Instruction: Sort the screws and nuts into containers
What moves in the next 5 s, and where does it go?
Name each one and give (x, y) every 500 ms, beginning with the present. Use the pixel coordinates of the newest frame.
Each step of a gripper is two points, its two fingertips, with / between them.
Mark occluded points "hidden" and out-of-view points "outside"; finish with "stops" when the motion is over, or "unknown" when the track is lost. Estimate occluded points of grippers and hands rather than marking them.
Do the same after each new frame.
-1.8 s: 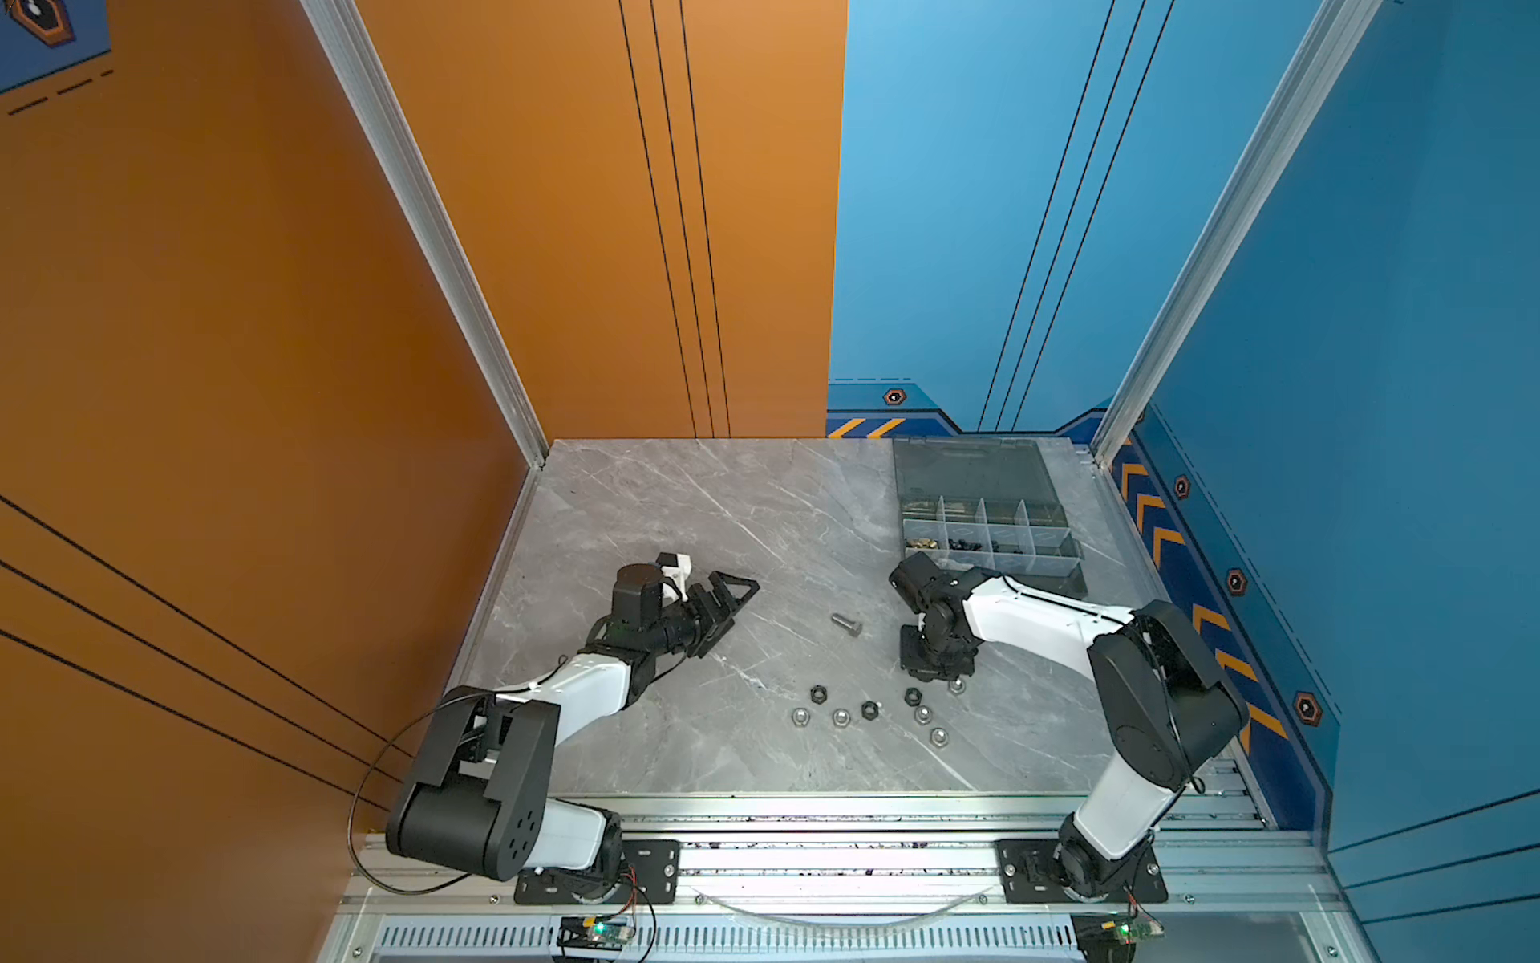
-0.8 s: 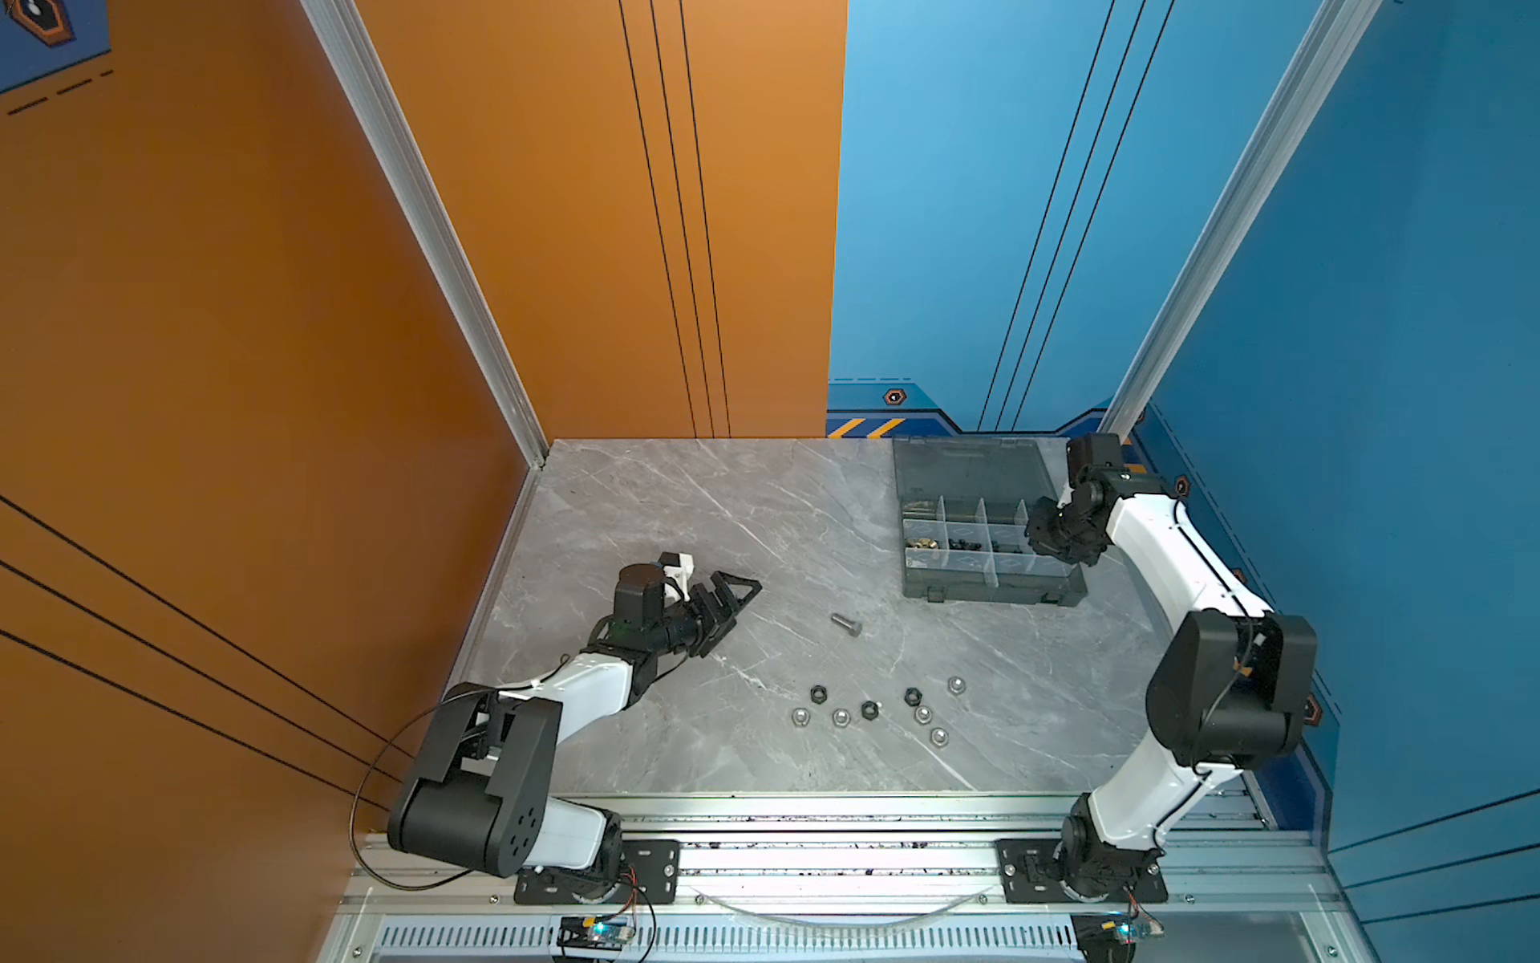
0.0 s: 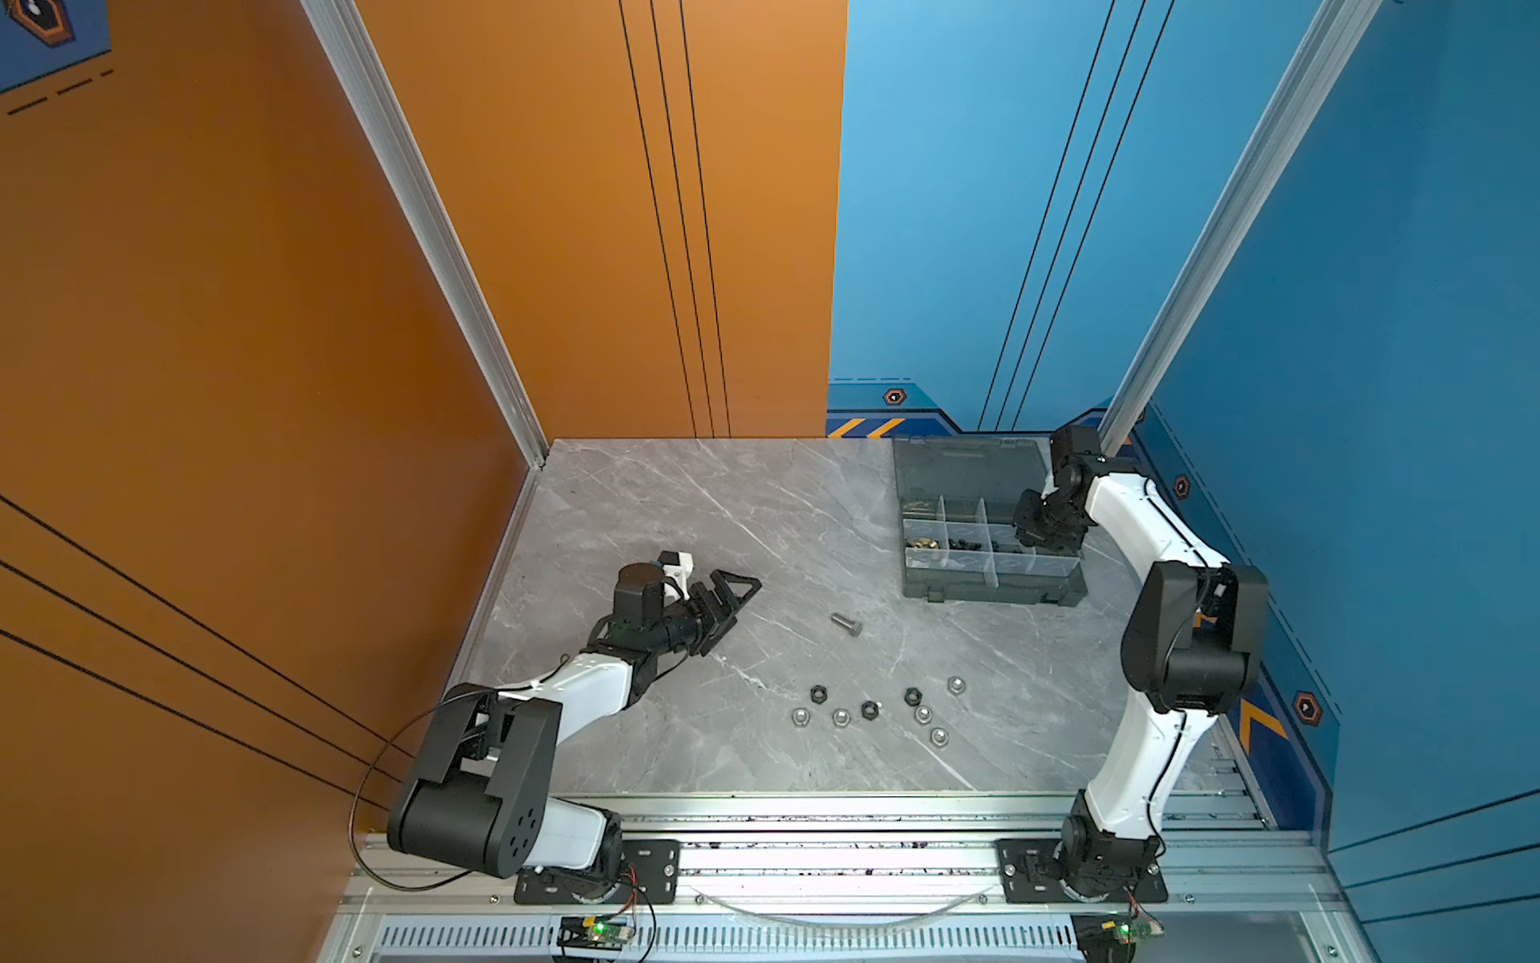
robot's right gripper: (1021, 536)/(1033, 541) (1013, 533)/(1025, 538) (1005, 526)/(1028, 535) (945, 519)/(971, 519) (868, 596)/(885, 578) (852, 629)/(867, 611) (847, 642)/(862, 625) (848, 636)/(864, 618) (849, 639)/(866, 619) (820, 675)/(839, 656) (813, 687)/(836, 670)

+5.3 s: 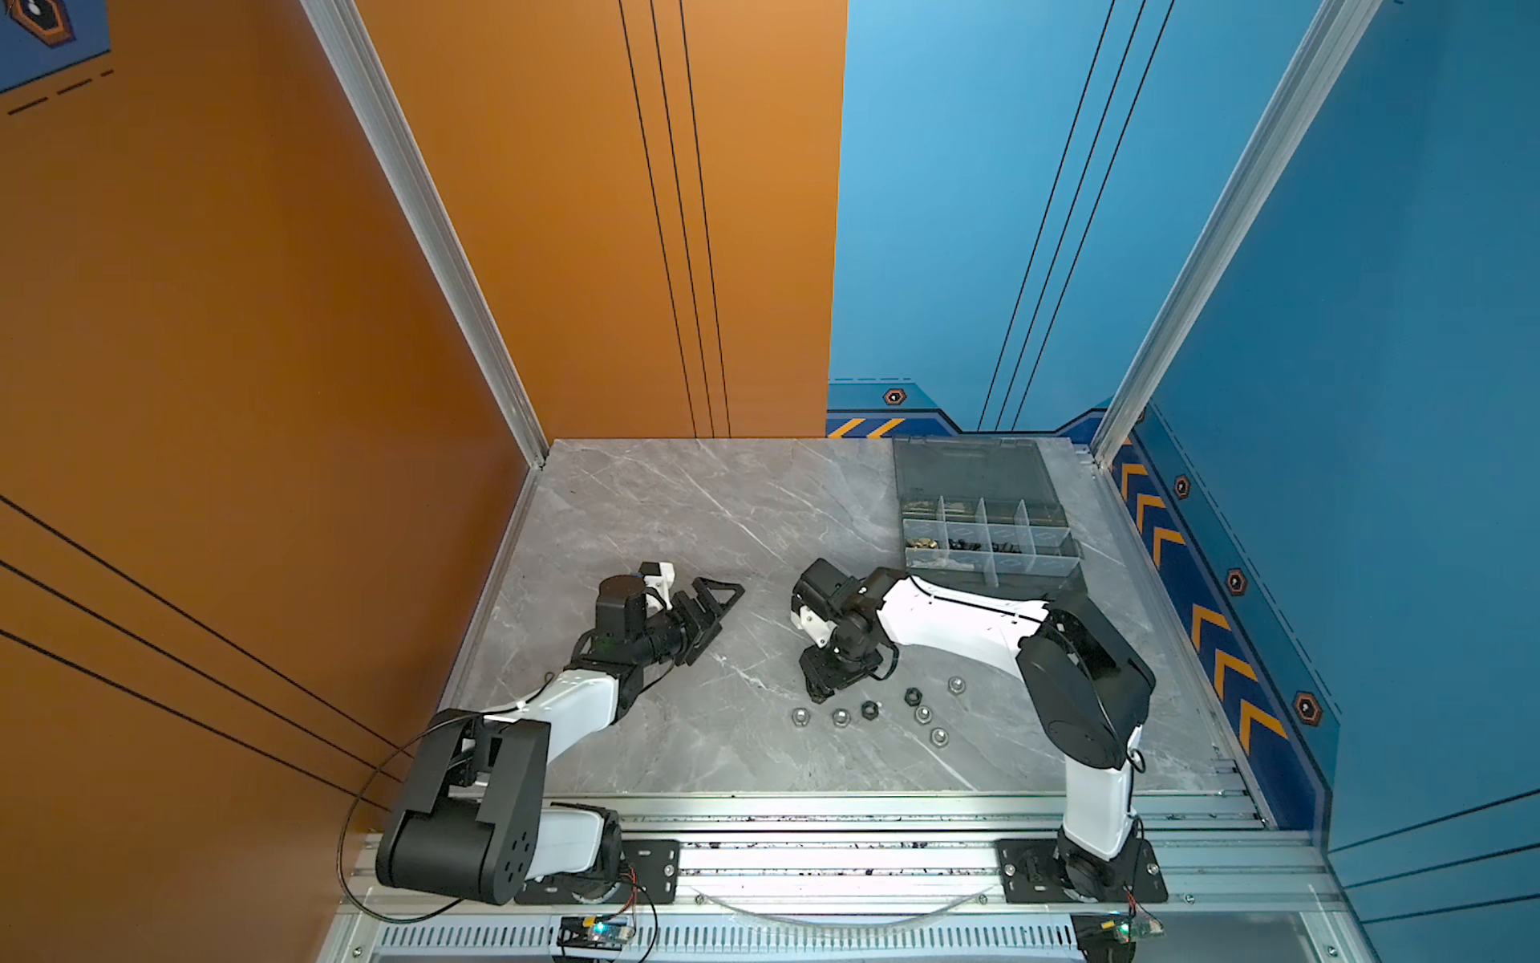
black nut: (818, 693) (818, 693) (818, 693) hidden hidden hidden hidden (1049, 547) (1049, 547) hidden (1049, 547)
robot's right gripper: (811, 693)/(836, 680) (807, 696)/(829, 685) (816, 697)/(832, 688) (827, 682)/(837, 677) (950, 551)/(960, 553) (1031, 528)/(1042, 532) (1055, 529)/(1066, 533) (1045, 539)/(1065, 545) (1013, 522)/(1037, 529) (892, 611)/(915, 604) (864, 707)/(884, 689)

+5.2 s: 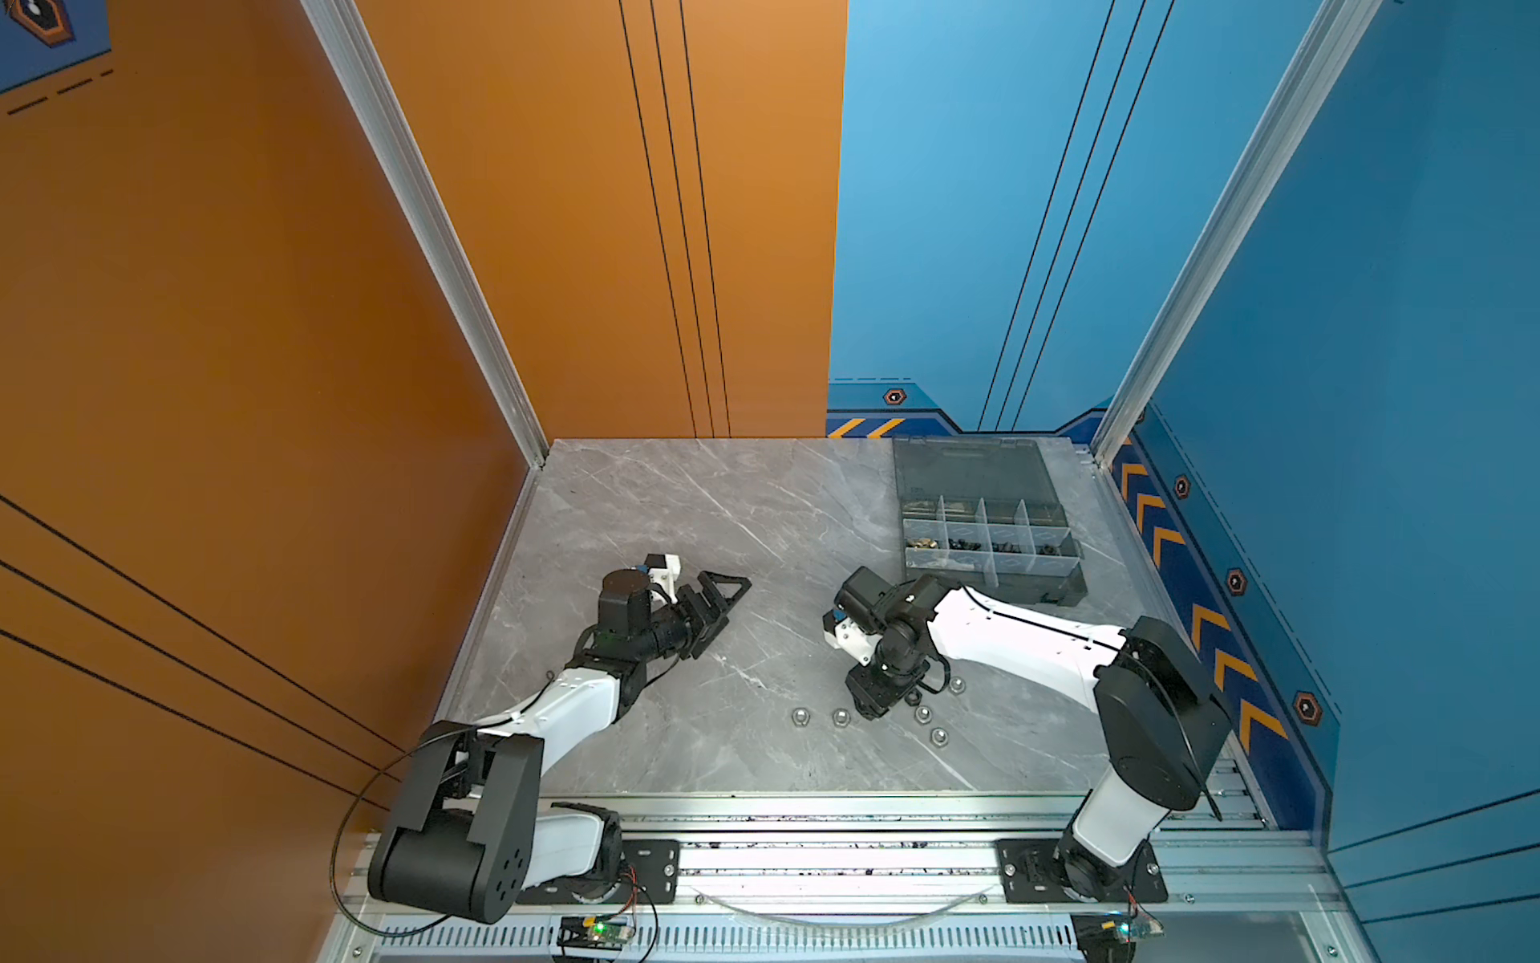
black nut: (869, 710) hidden hidden hidden hidden hidden hidden hidden (1054, 547) hidden hidden
robot's right gripper: (861, 711)/(881, 693) (861, 715)/(878, 695) (862, 718)/(877, 700) (866, 718)/(876, 706) (882, 668)/(891, 662) (1005, 532)/(1017, 534) (1049, 528)/(1060, 532) (1040, 532)/(1058, 538) (1007, 505)/(1027, 510) (899, 587)/(921, 587) (904, 686)/(927, 680)

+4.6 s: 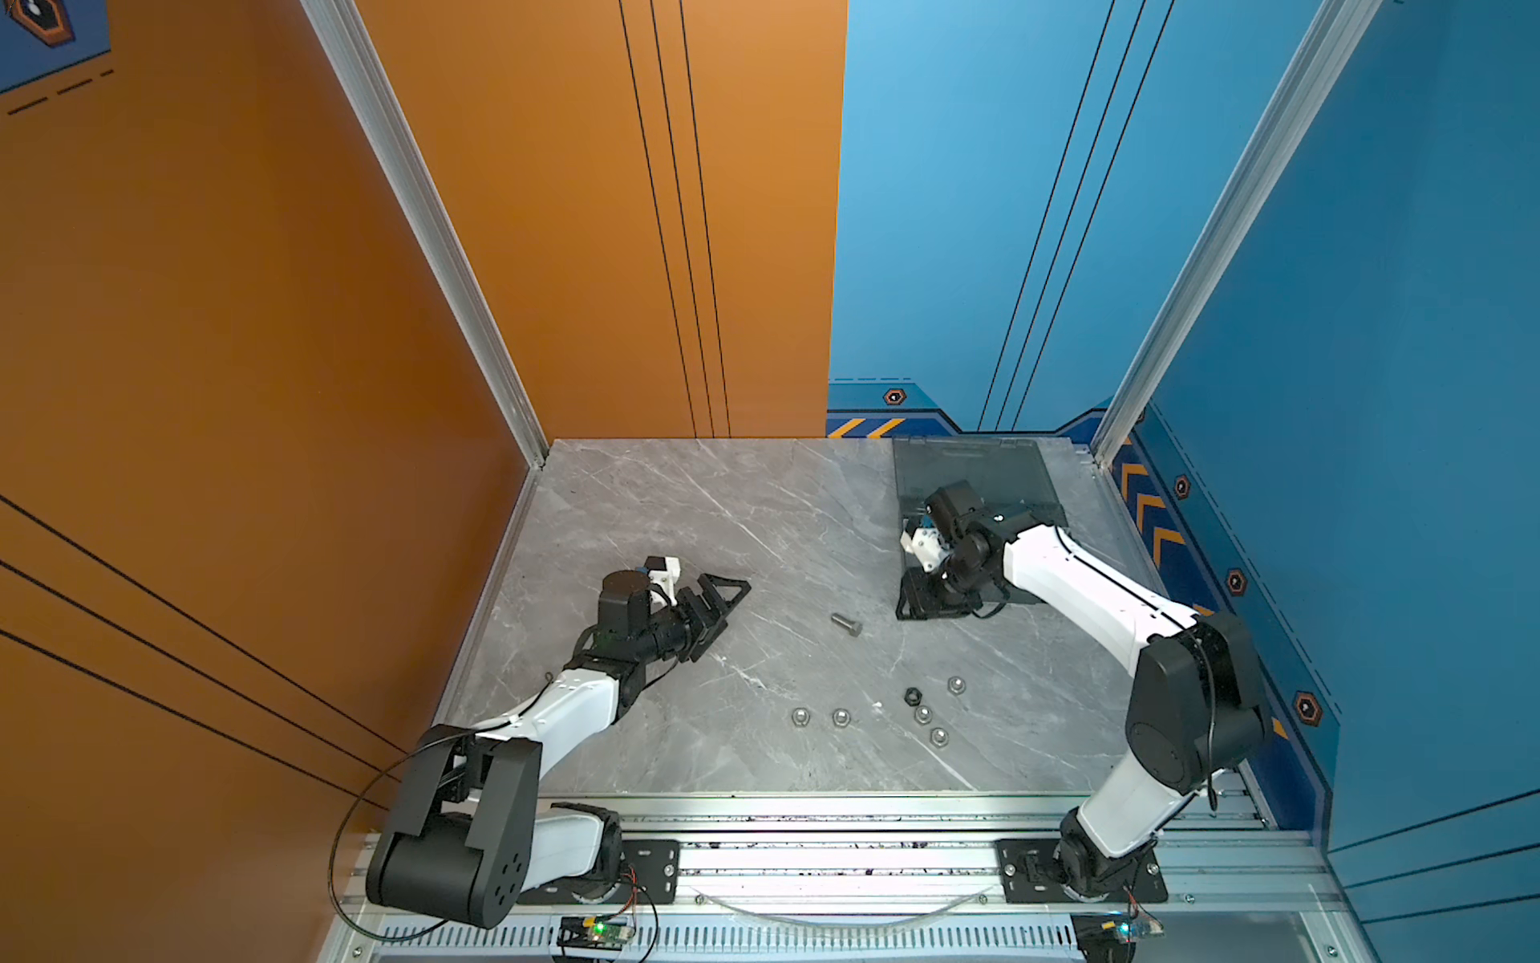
black nut: (912, 696) (912, 696) (912, 696) (912, 696) hidden hidden hidden hidden hidden hidden (1049, 549)
robot's right gripper: (899, 615)/(922, 614) (904, 688)/(927, 682) (906, 702)/(930, 692) (904, 705)/(926, 695) (911, 700)/(920, 696) (945, 620)/(955, 621) (1042, 529)/(1051, 534) stops

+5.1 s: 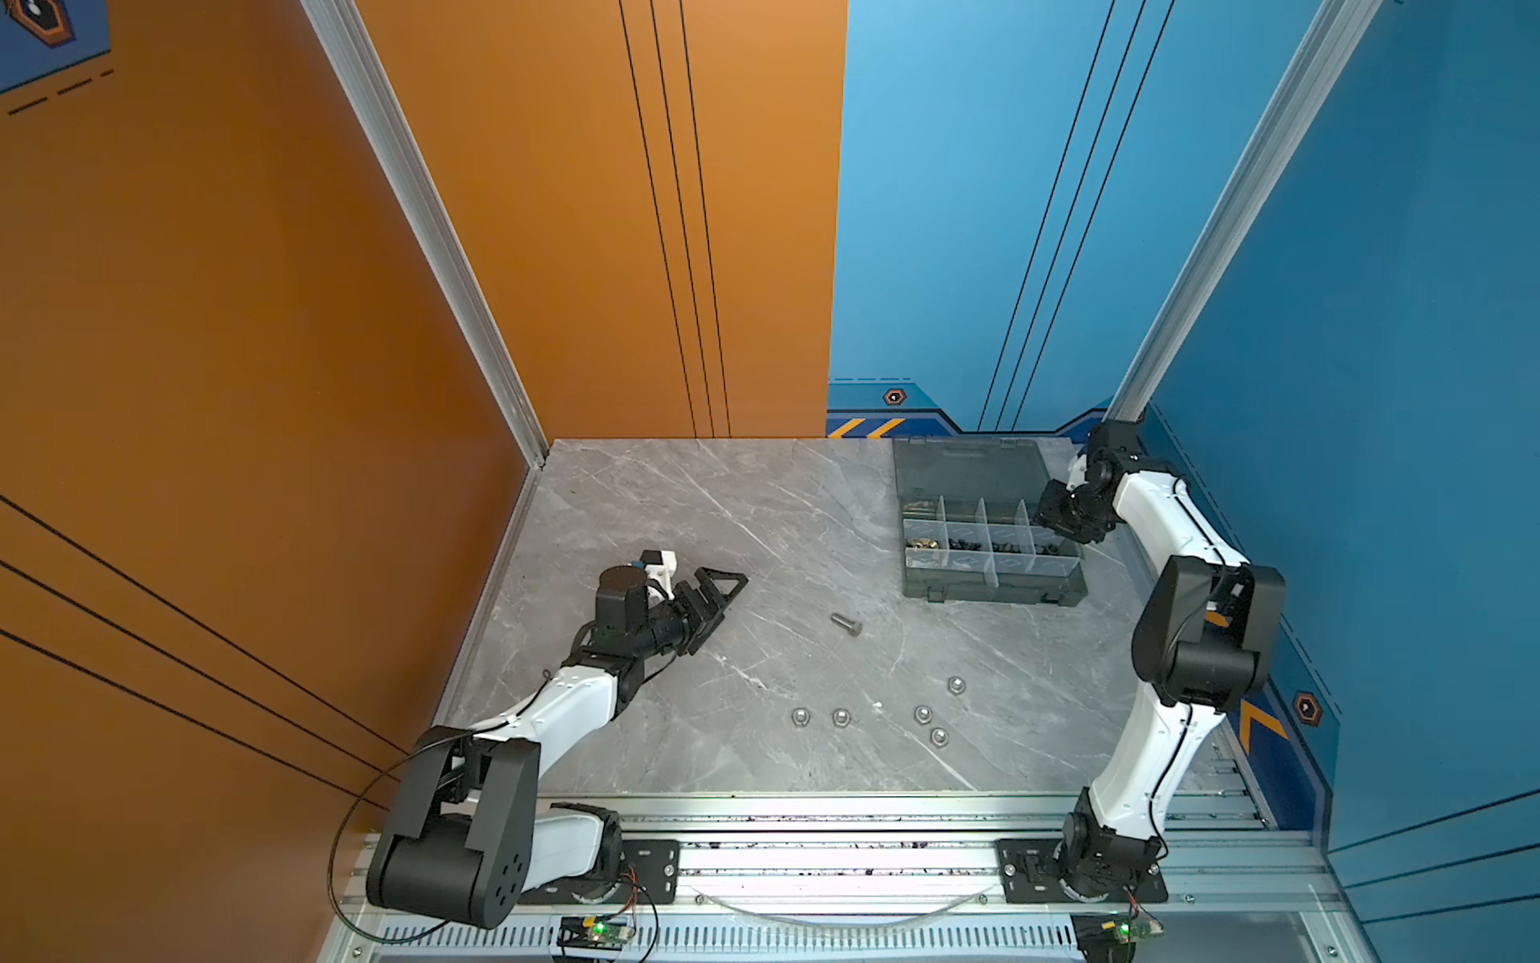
robot's right gripper: (1034, 520)/(1055, 529) (949, 556)/(972, 555) (887, 625)/(907, 616) (864, 637)/(882, 626) (848, 628)/(865, 618) (845, 636)/(862, 626) (848, 633)/(856, 629) (901, 577)/(909, 574) (951, 566)/(961, 563) stops

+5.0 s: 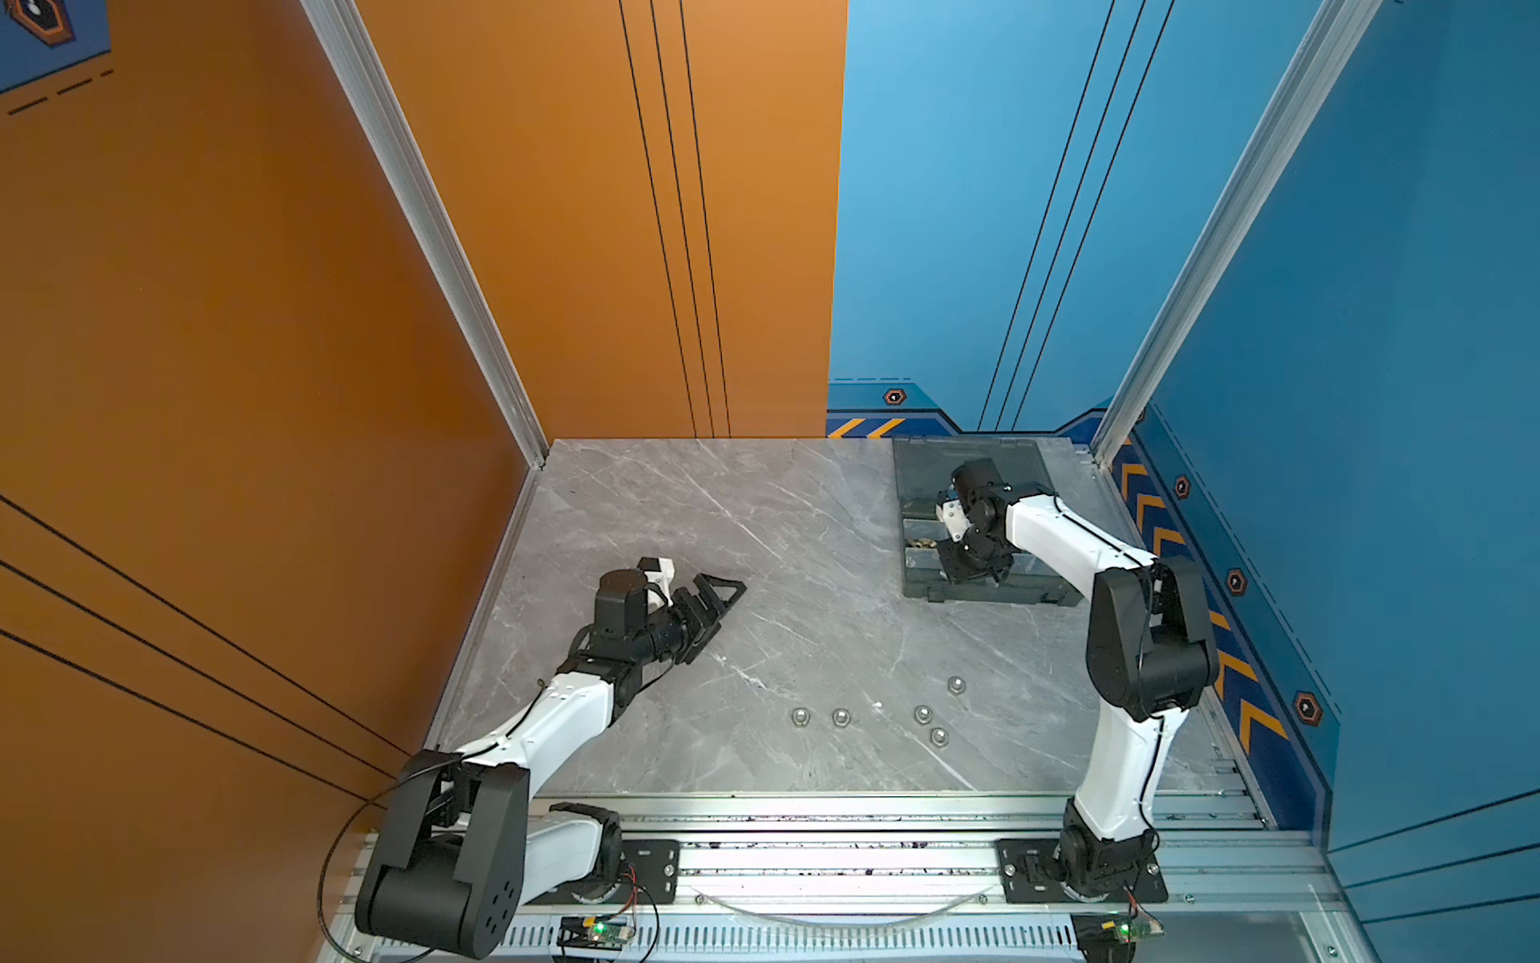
robot's right gripper: (950, 577)/(967, 573) (942, 559)/(963, 553) (882, 639)/(899, 625) (846, 696)/(860, 677) (836, 726)/(848, 707) (835, 733)/(846, 715) (840, 723)/(844, 717) (894, 634)/(901, 631) (1000, 560)/(1008, 561) (1015, 566)/(1023, 567) (1002, 563)/(1022, 565)

